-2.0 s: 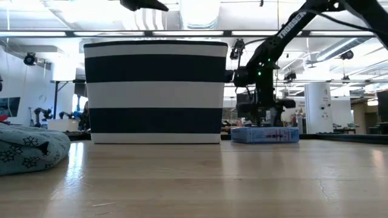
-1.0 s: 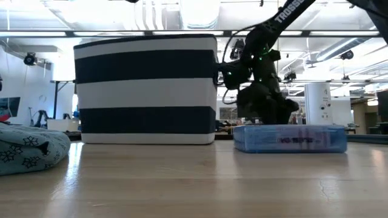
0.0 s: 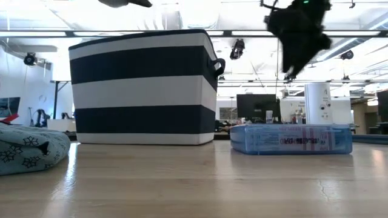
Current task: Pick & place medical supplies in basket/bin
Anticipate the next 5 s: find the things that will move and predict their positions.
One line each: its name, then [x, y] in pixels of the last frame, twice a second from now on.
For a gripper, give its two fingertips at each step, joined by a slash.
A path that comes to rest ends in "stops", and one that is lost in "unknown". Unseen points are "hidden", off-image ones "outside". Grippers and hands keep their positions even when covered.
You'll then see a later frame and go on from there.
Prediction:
translucent blue first aid box: [291, 139] [291, 139] [291, 139] [291, 139] [282, 139] [272, 139] [267, 139] [267, 139] [239, 142] [192, 146] [183, 148]
robot's left gripper: [148, 3]/outside [137, 54]/[148, 37] [164, 57]/[176, 42] [159, 45]/[164, 14] [149, 103]/[164, 77] [204, 106]/[223, 83] [200, 113]/[220, 95] [194, 123]/[216, 102] [191, 130]/[214, 107] [173, 140]/[196, 124] [118, 101]/[139, 73]
robot's right gripper: [283, 73]/[291, 76] [324, 91]/[329, 92] [331, 89]/[336, 91] [359, 119]/[368, 128] [320, 115]/[338, 125] [305, 126]/[330, 148] [291, 118]/[312, 140] [273, 116]/[289, 135] [256, 128]/[272, 147] [220, 101]/[231, 132] [227, 109]/[240, 134]

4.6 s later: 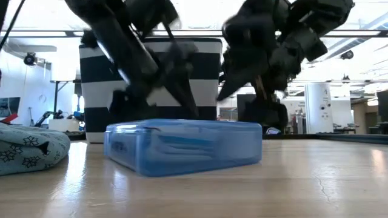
translucent blue first aid box: [183, 147] [184, 148] [184, 148] [181, 140] [174, 119] [167, 98] [178, 33] [193, 1] hidden hidden hidden
robot's left gripper: [172, 133]/[194, 116] [97, 111]/[120, 82] [115, 169]/[149, 140] [112, 199]/[147, 177] [135, 187]/[167, 169] [143, 154]/[172, 133] [143, 12]/outside outside outside outside outside
robot's right gripper: [218, 101]/[230, 131] [226, 110]/[240, 136] [215, 123]/[229, 156] [203, 80]/[215, 121] [184, 62]/[195, 107] [173, 75]/[183, 98] outside/[196, 10] outside/[200, 3] [181, 25]/[191, 34] outside/[213, 3] outside

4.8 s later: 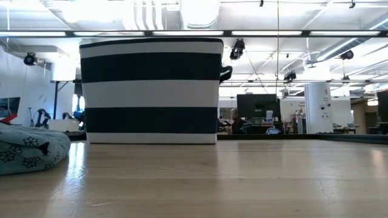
robot's left gripper: outside outside outside [90, 1]/outside [86, 15]/outside [91, 37]/[68, 9] [92, 50]/[70, 22] [88, 42]/[65, 14] [88, 42]/[65, 14] [92, 61]/[71, 34] [92, 86]/[75, 63]
robot's right gripper: outside outside outside/[300, 0] outside/[313, 0] outside/[319, 23] [349, 0]/[318, 27] outside/[319, 26] outside/[321, 21] outside/[321, 21] outside/[321, 20] outside/[339, 9]

